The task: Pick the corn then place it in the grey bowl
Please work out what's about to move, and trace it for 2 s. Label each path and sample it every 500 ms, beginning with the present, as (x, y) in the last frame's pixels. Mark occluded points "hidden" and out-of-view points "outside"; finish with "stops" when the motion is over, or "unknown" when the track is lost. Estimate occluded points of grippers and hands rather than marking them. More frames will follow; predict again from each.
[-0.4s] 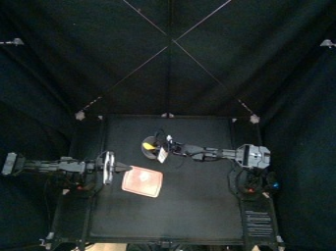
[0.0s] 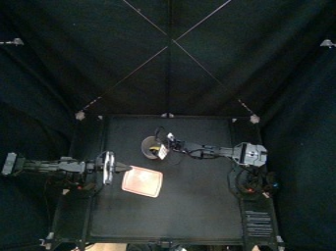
robot's right gripper: (155, 146) (168, 151) (202, 168) (209, 173) (210, 173)

